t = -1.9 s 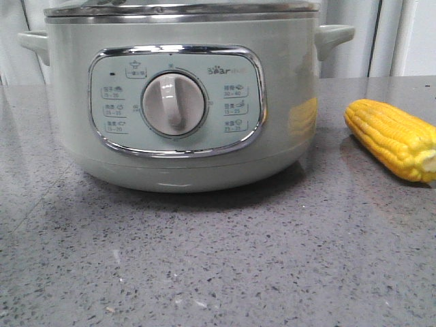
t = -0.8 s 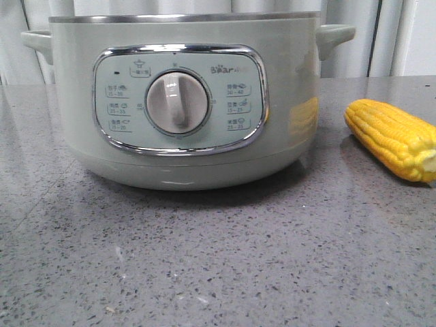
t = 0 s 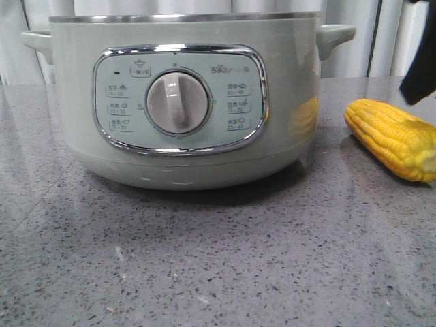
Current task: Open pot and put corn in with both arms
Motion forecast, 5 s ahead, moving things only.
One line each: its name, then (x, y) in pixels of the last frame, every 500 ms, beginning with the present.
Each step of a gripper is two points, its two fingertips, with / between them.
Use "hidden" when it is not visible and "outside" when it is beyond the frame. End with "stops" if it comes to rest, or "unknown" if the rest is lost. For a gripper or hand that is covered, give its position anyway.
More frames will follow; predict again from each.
glass pot lid: hidden hidden (3, 52) (3, 104) (12, 148) (17, 163) stops
yellow corn cob: (394, 140) (396, 135) (399, 129) hidden hidden (249, 8) hidden hidden hidden hidden hidden
right gripper: (407, 102)/(435, 89) (407, 115)/(434, 103) (407, 129)/(433, 117) outside outside outside outside outside outside outside outside

